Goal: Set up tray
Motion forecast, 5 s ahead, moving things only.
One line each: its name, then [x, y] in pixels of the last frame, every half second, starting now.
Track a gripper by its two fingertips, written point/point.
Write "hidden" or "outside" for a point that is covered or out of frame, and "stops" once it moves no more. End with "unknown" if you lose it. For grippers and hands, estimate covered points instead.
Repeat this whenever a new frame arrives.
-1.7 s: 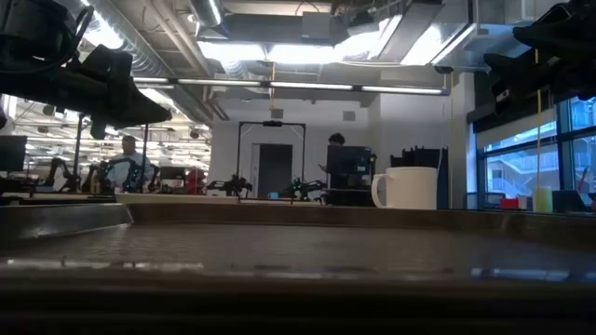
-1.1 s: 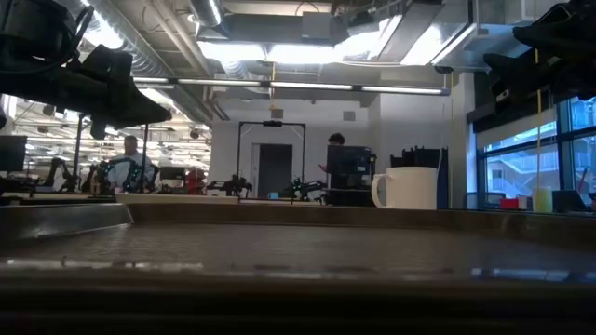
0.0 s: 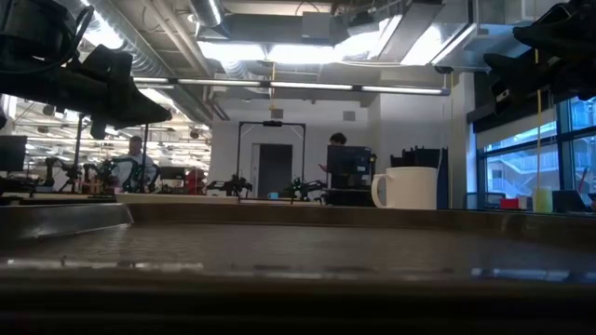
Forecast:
white mug: [409, 191] [409, 191] [409, 191] [409, 191] [409, 191] [409, 191] [409, 191] [412, 185] [430, 132] [457, 135] [474, 172]
robot's right gripper: [512, 35]/[485, 59] [499, 36]/[478, 63] [466, 45]/[459, 70] [442, 77]/[453, 91] [410, 134]/[423, 139] [413, 167]/[428, 171] [421, 182]/[428, 184] [421, 180]/[421, 180] [404, 113]/[404, 113] [408, 116]/[407, 116] [429, 179]/[427, 179]

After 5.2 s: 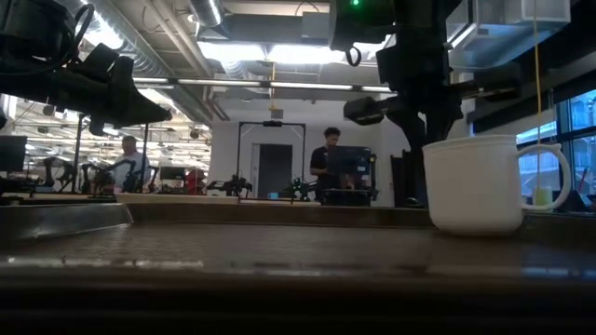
white ribbed plate: [177, 202] [177, 202] [177, 202] [177, 202] [177, 202] [177, 202] [177, 202] [177, 202] [182, 197] [201, 168] [242, 113]
robot's left gripper: [166, 124]/[168, 121] [166, 124]/[168, 121] [166, 123]/[168, 121] [166, 124]/[168, 121] [169, 115]/[172, 112] [165, 132]/[168, 131] [184, 180]/[185, 183] [187, 214]/[187, 219] [186, 214]/[186, 215] [206, 167]/[206, 167] [229, 102]/[229, 102]
robot's right gripper: [425, 179]/[423, 179] [427, 176]/[424, 176] [435, 175]/[416, 177] [432, 149]/[411, 152] [391, 43]/[377, 61] [353, 35]/[353, 44] [378, 29]/[380, 38] [378, 31]/[381, 40] [379, 31]/[381, 41] [379, 31]/[382, 41] [400, 23]/[405, 31]

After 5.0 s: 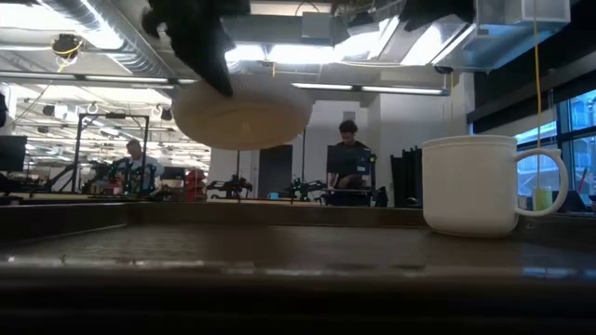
white ribbed plate: [242, 113] [256, 127] [272, 153] [231, 156] [203, 154] [193, 193] [188, 222] stops
robot's left gripper: [229, 102]/[229, 102] [243, 113]/[243, 113] [247, 162]/[247, 162] [160, 208]/[160, 208] [144, 206]/[141, 205] [168, 202]/[148, 197] [227, 60]/[217, 34] outside [158, 9]/[159, 0] [114, 12]/[107, 1] [109, 7]/outside
robot's right gripper: [400, 23]/[405, 31] [433, 19]/[436, 32] [449, 8]/[449, 22] [450, 6]/[451, 20] [450, 6]/[450, 20] [450, 6]/[451, 21] [451, 7]/[451, 21] outside/[457, 16] outside/[444, 15] [428, 7]/[431, 21] [423, 14]/[427, 27]

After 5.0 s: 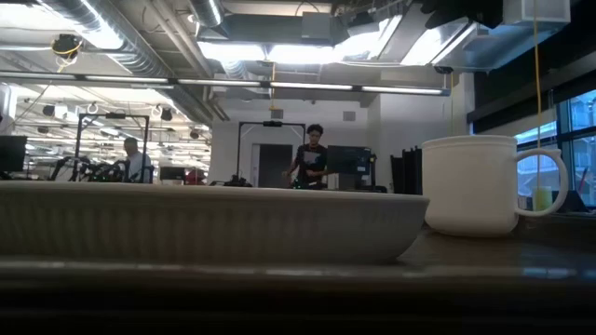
white ridged bowl: hidden hidden hidden hidden hidden hidden [205, 98] [208, 123] [213, 142] [218, 144] [220, 145]
robot's left gripper: [109, 7]/outside [18, 44]/outside outside outside outside outside [209, 132]/[209, 132] [201, 181]/[201, 181] [194, 183]/[196, 182] [205, 176]/[211, 168] [203, 120]/[207, 113]
robot's right gripper: [423, 14]/[427, 27] [421, 17]/[425, 30] [415, 32]/[420, 43] [414, 29]/[419, 41] [417, 28]/[421, 40] [418, 27]/[422, 40] [418, 27]/[422, 40] [420, 26]/[423, 39] [424, 30]/[426, 43] stops

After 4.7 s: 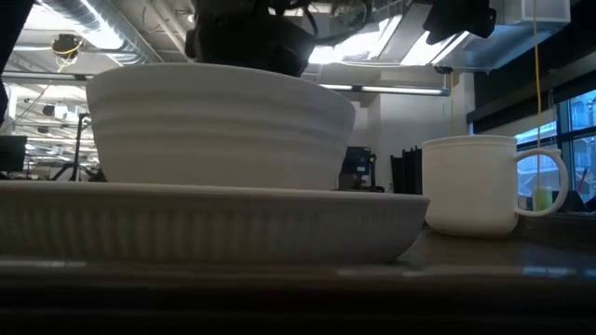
robot's left gripper: [217, 158]/[225, 147] [206, 82]/[209, 78] [159, 65]/[151, 62] [109, 154]/[109, 158] [95, 166]/[96, 171] [92, 165]/[102, 173] [106, 173]/[112, 177] [63, 224]/[73, 230] [58, 230]/[66, 234] [69, 217]/[70, 217] [143, 114]/[143, 114]

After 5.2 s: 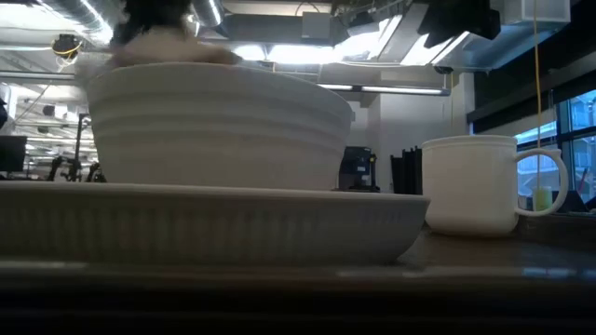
white ridged bowl: [220, 145] [220, 145] [220, 145] [220, 145] [220, 145] [215, 145] [208, 144] [201, 145] stops
brown paper napkin: [171, 58] [283, 6] [406, 3] [514, 48] [511, 95] [514, 127] [521, 151] [521, 183] [521, 202] [520, 214] [520, 223]
clear plastic packet: [102, 71] [223, 13] hidden hidden [555, 207] hidden hidden hidden hidden hidden hidden
robot's left gripper: [185, 49]/[185, 49] outside outside [528, 20]/[529, 20] [498, 62]/[499, 62] [529, 98]/[530, 97] [581, 127]/[583, 126] outside [582, 193]/outside [549, 174]/outside [374, 95]/[422, 75]
robot's right gripper: [420, 36]/[425, 48] [468, 56]/[470, 66] [536, 75]/[532, 82] [550, 71]/[543, 80] [549, 71]/[543, 80] [543, 69]/[537, 78] [542, 69]/[536, 78] [538, 67]/[532, 77] [538, 67]/[533, 77] [539, 67]/[533, 77] [530, 52]/[521, 65]

